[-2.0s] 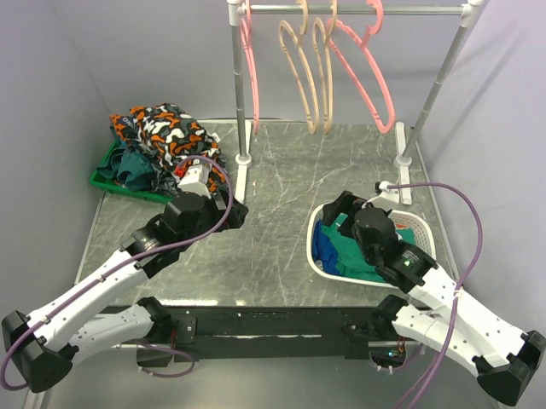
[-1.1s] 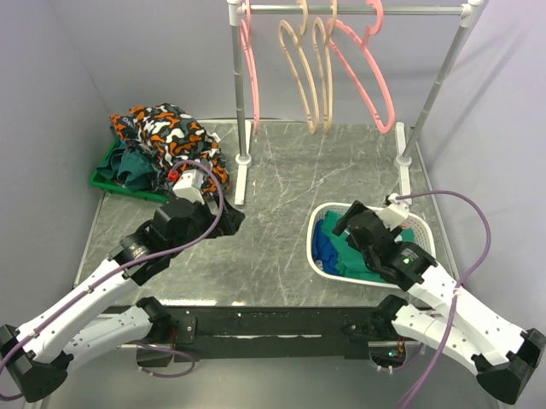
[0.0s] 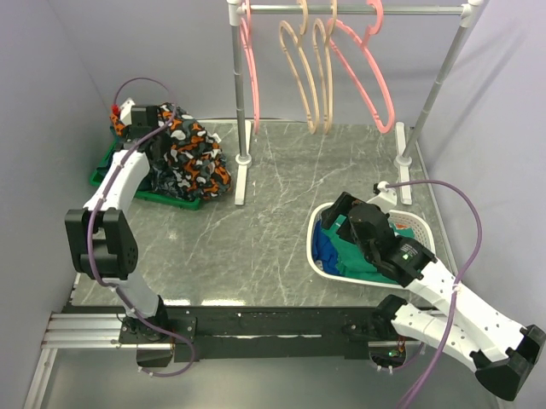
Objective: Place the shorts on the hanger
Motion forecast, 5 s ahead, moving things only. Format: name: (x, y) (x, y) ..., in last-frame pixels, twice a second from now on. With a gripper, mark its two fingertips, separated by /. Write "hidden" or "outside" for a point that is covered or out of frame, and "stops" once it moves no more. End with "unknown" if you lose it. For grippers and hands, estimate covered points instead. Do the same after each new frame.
orange camouflage shorts: (182, 150) (177, 136) (165, 126) (186, 207) (205, 267) (204, 266) (198, 258) (224, 240) (235, 228) (236, 228) (252, 234)
robot's left gripper: (167, 143)/(167, 143) (151, 83)/(151, 83) (142, 61)/(142, 61) (151, 150)/(151, 150) (226, 215)/(236, 210) (195, 203)/(220, 193) (189, 210)/(215, 201) (220, 229)/(235, 228) (248, 288)/(265, 292) (243, 279)/(258, 278) (237, 243)/(237, 243)
robot's right gripper: (324, 212)/(350, 224) (323, 209)/(349, 219) (312, 209)/(337, 212) (271, 237)/(297, 228) (244, 272)/(270, 256) (238, 329)/(257, 306) (258, 312)/(258, 312) (293, 226)/(293, 226) (296, 224)/(296, 224) (297, 225)/(297, 225) (308, 220)/(308, 220)

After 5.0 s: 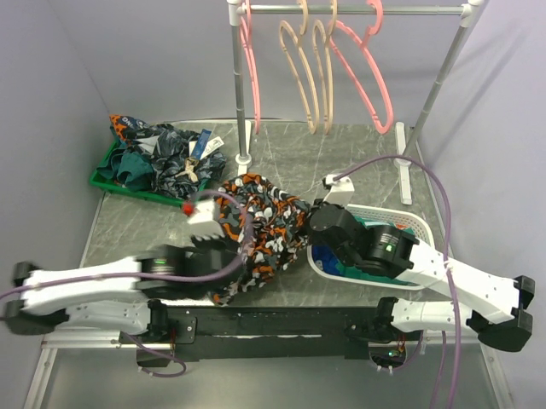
orange camouflage shorts: (252, 234) (253, 234) (246, 227) (246, 219) (253, 218) (246, 223) (240, 231) (237, 230) (238, 227) (238, 223) (261, 188)
robot's left gripper: (237, 243)/(237, 243) (262, 275)/(278, 279) (254, 271)/(275, 269) (234, 252)/(236, 251) (212, 199)/(212, 199) (200, 171)/(200, 171) (217, 191)/(217, 191) (226, 193)/(226, 193) (227, 189)/(227, 189) (223, 184)/(223, 184) (194, 152)/(194, 152)
robot's right gripper: (308, 220)/(308, 220) (287, 209)/(287, 209) (266, 200)/(266, 200) (274, 200)/(274, 200) (318, 189)/(318, 189) (298, 176)/(298, 176) (283, 228)/(307, 224) (279, 250)/(306, 249) (272, 264)/(296, 265) (292, 243)/(295, 243) (346, 142)/(346, 142)

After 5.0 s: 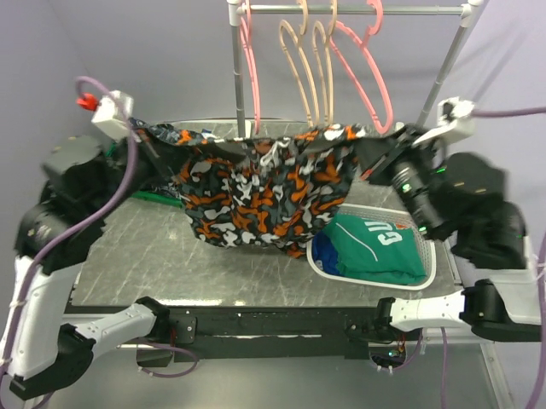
orange camouflage shorts: (263, 186) (251, 214) (243, 248) stops
robot's left gripper: (191, 149)/(191, 149) (192, 170)/(192, 170) (206, 227)/(221, 223) (208, 223)/(216, 222) (211, 221)/(217, 219) (215, 218)/(221, 217) stops
robot's right gripper: (350, 136)/(350, 136) (308, 158)/(308, 158) (306, 237)/(306, 237) (293, 227)/(310, 225) (371, 115)/(399, 120) (384, 80)/(409, 84) (371, 78)/(393, 81) (366, 84)/(383, 85) (371, 88)/(371, 88) (374, 86)/(374, 86) (377, 83)/(377, 83)

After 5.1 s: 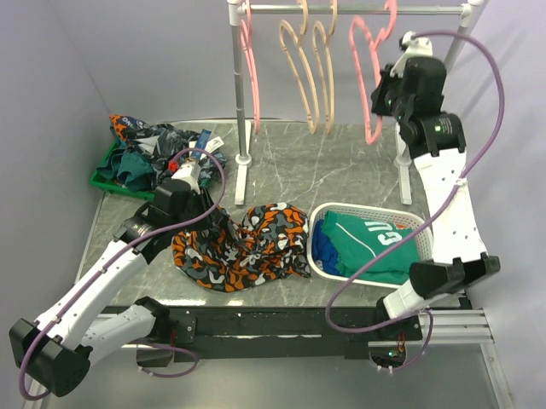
orange camouflage shorts: (242, 248) (242, 248) (242, 248) (240, 246) (238, 244) (237, 244) (235, 246) (229, 244) (222, 245) (218, 250) (219, 251)
pink plastic hanger: (369, 72) (369, 105) (353, 199) (315, 234) (297, 249) (287, 246) (266, 253) (252, 243) (234, 248) (223, 253) (219, 252)
robot's left gripper: (214, 215)/(221, 215) (215, 216)/(221, 215) (214, 221)/(220, 220) (216, 209)/(217, 209) (215, 206)/(215, 206) (207, 209)/(207, 209) (207, 215)/(207, 215) (202, 218)/(202, 218) (204, 221)/(204, 221) (189, 226)/(208, 229) (197, 224)/(215, 231)
robot's right gripper: (375, 94)/(375, 94) (376, 138)/(376, 138) (366, 224)/(366, 224) (337, 262)/(337, 262) (322, 269)/(322, 269) (320, 247)/(320, 247) (289, 268)/(290, 268) (284, 254)/(284, 254) (256, 263)/(257, 263) (247, 266)/(247, 266) (246, 266)/(246, 266)

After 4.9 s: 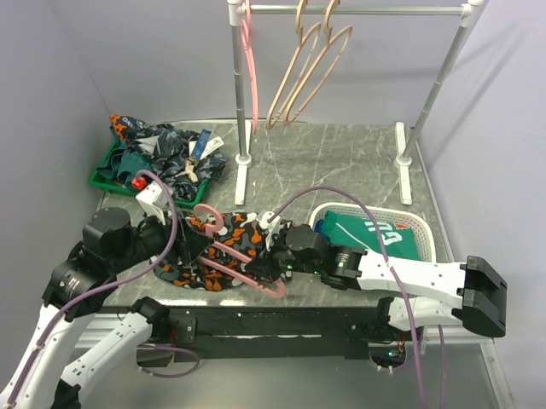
pink plastic hanger: (219, 252) (217, 252) (216, 252) (216, 251) (211, 250) (208, 250) (206, 245) (203, 235) (201, 226) (202, 217) (199, 217)
robot's left gripper: (196, 230)/(213, 238) (207, 215)/(222, 219) (223, 217)/(233, 218) (224, 212)/(225, 213) (217, 213)/(219, 213) (210, 212)/(212, 212) (209, 211)/(211, 211) (207, 210)/(209, 210) (194, 190)/(196, 190) (191, 181)/(193, 180) (185, 174)/(187, 173)
robot's right gripper: (246, 266)/(246, 266) (244, 267)/(245, 266) (244, 267)/(244, 267) (244, 265)/(245, 265) (244, 259)/(257, 247) (271, 266)/(280, 261) (257, 277)/(270, 270) (256, 258)/(259, 257) (269, 248)/(269, 248) (283, 248)/(283, 248) (280, 252)/(280, 252)

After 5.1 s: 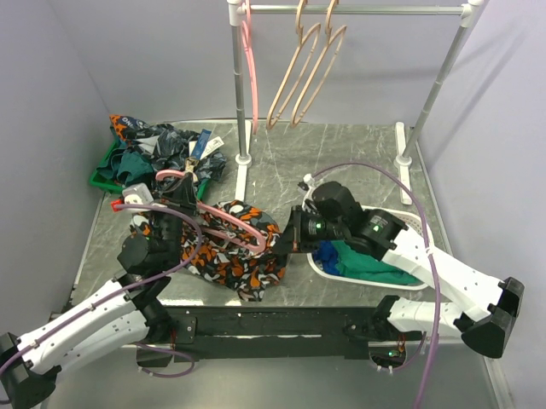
orange camouflage shorts: (218, 246) (220, 246) (234, 234) (237, 227) (237, 231) (236, 242) (238, 246) (240, 250) (243, 249) (258, 250) (282, 257)
pink plastic hanger: (198, 216) (197, 213) (195, 185) (191, 173) (192, 173) (194, 186) (196, 190) (199, 192) (214, 193) (260, 199) (302, 211)
robot's left gripper: (186, 173)/(187, 172) (189, 170)/(191, 170) (199, 151)/(201, 151) (202, 128)/(204, 127) (211, 138)/(213, 138) (217, 156)/(219, 156) (221, 164)/(223, 165) (221, 162)/(223, 163) (224, 162)/(226, 163) (207, 154)/(237, 163) (192, 153)/(221, 163)
robot's right gripper: (274, 250)/(274, 250) (264, 238)/(264, 238) (248, 193)/(248, 193) (236, 160)/(236, 161) (261, 180)/(277, 174) (255, 220)/(276, 200) (247, 231)/(267, 209) (250, 246)/(267, 222) (239, 243)/(250, 231) (263, 241)/(274, 229) (318, 238)/(330, 229)

